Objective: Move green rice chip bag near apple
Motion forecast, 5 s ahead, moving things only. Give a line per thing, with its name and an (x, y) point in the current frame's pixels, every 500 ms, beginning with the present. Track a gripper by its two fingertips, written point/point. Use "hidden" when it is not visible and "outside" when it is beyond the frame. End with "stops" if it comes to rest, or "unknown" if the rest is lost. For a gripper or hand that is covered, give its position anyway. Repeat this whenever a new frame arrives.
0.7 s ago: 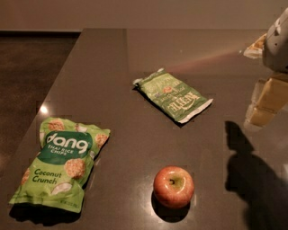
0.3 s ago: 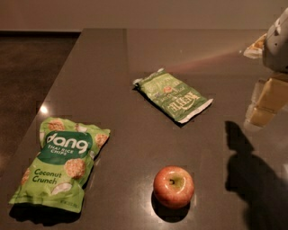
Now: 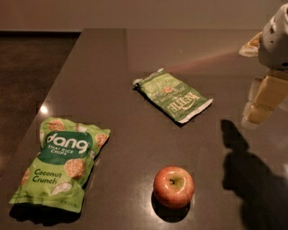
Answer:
robot gripper: (241, 53)/(248, 125) (205, 49)/(219, 118) (166, 55)/(189, 122) (128, 68)/(161, 134) (97, 87)/(141, 152) (74, 98)/(124, 161) (69, 92)/(121, 150) (52, 103)/(108, 150) (41, 113)/(101, 151) (41, 123)/(96, 152) (55, 131)/(88, 148)

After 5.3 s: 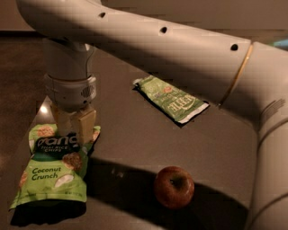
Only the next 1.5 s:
robot gripper: (64, 134)/(83, 144) (79, 138)/(83, 140) (89, 138)/(92, 139) (90, 136)/(94, 137)

